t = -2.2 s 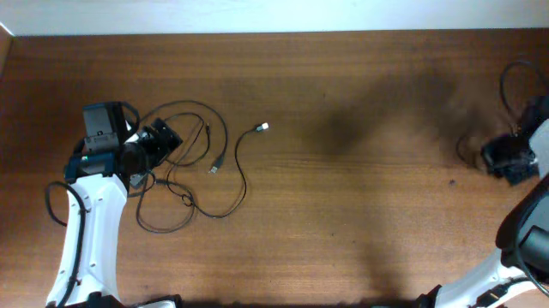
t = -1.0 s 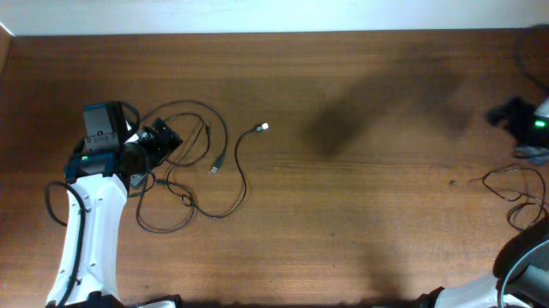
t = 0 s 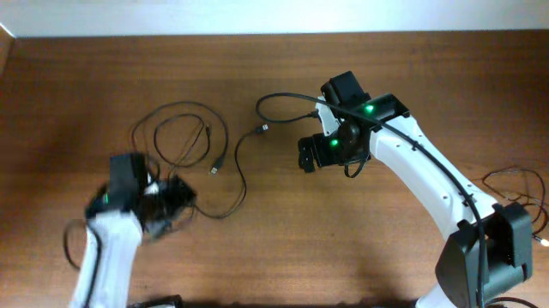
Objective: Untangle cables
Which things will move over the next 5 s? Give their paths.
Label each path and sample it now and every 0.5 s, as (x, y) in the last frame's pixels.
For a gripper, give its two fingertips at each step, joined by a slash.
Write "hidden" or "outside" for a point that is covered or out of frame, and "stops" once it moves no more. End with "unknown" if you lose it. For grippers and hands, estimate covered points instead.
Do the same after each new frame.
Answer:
thick black USB cable: (175, 163) (175, 163) (183, 145) (200, 147) stops
long knotted black cable: (204, 166) (204, 166) (204, 104) (341, 129) (357, 149) (357, 149) (357, 149) (437, 125) (487, 112) (491, 110) (491, 110)
robot's left gripper: (172, 219)/(194, 193) (170, 168)/(198, 155) (189, 45)/(189, 45) (382, 92)/(382, 92) (246, 112)/(282, 99) (194, 132)/(225, 107) (143, 107)/(190, 85) (120, 114)/(171, 86) (125, 113)/(177, 88) (33, 224)/(100, 195) (40, 222)/(106, 193)
robot's right gripper: (301, 164)/(339, 157) (300, 160)/(337, 153) (378, 145)/(421, 153) (443, 143)/(483, 167) (379, 131)/(417, 135) (343, 150)/(374, 142) (333, 171)/(351, 165) (450, 99)/(451, 99) (458, 49)/(498, 64) (231, 155)/(262, 137) (222, 149)/(258, 145)

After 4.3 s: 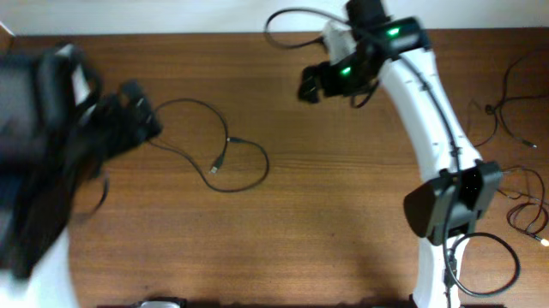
thick black USB cable: (206, 147) (204, 148) (203, 149) (202, 150) (201, 151) (188, 147) (196, 147) (299, 121) (388, 103) (404, 103) (404, 103)
long knotted black cable: (491, 110) (491, 110) (491, 110) (491, 110) (491, 110) (491, 110) (491, 110) (492, 110) (506, 110) (515, 110) (515, 110)
robot's left gripper: (91, 127)/(150, 101) (40, 222)/(106, 193) stops
robot's right gripper: (297, 99)/(331, 92) (223, 150)/(258, 141) (217, 160)/(253, 154) (209, 157)/(245, 155) (256, 172)/(256, 172) (212, 136)/(212, 136) (214, 155)/(245, 140) (276, 157)/(276, 157) (451, 122)/(452, 122) (504, 61)/outside (516, 85)/outside

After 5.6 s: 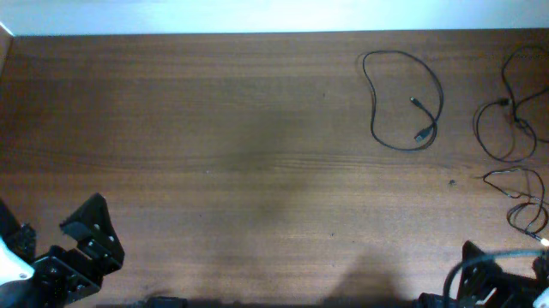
robot's left gripper: (40, 222)/(106, 193) (39, 222)/(106, 193) (40, 222)/(106, 193) (40, 222)/(106, 193) (40, 222)/(106, 193) (40, 222)/(106, 193) (40, 222)/(106, 193) outside/(105, 305) (135, 200)/(180, 196) (158, 185)/(203, 189) (157, 185)/(203, 189)
robot's right gripper: (467, 243)/(533, 257) (405, 234)/(450, 239) (417, 235)/(468, 233) (417, 193)/(466, 189) (435, 177)/(475, 187) (404, 185)/(449, 185) (397, 187)/(443, 184) stops

